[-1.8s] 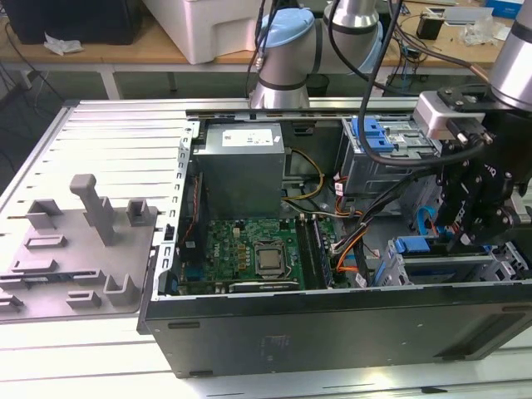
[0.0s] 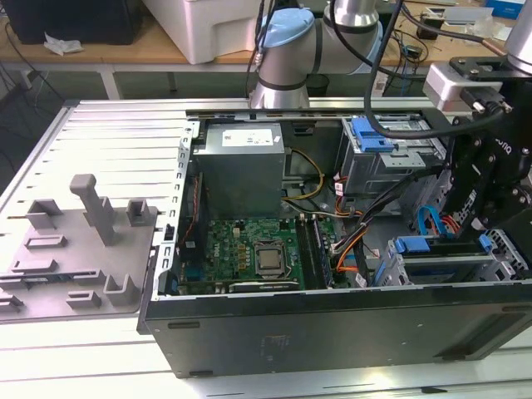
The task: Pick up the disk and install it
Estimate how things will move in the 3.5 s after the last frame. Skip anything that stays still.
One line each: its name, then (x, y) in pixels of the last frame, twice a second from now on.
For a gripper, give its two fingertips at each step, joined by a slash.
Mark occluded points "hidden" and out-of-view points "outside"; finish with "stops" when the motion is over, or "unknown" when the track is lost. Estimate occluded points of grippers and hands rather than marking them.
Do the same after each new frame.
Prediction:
gripper: (453, 209)/(468, 233) (452, 208)/(467, 232) (452, 206)/(467, 230) (447, 204)/(462, 228) (439, 204)/(453, 228) (441, 209)/(449, 224) (445, 216)/(445, 216) (445, 216)/(445, 216)

